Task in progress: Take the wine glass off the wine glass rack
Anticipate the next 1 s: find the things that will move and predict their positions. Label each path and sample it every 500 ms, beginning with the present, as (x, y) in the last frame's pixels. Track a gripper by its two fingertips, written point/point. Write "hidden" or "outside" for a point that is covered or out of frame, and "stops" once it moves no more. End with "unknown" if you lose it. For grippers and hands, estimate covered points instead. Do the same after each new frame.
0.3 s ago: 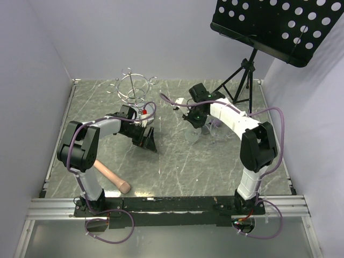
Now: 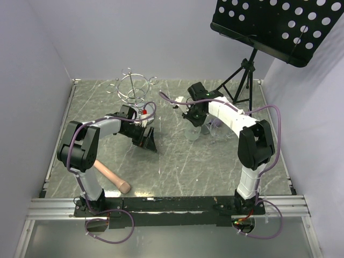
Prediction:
robot's right gripper: (196, 126)/(196, 125) (194, 125)/(197, 119) (189, 120)/(200, 107)

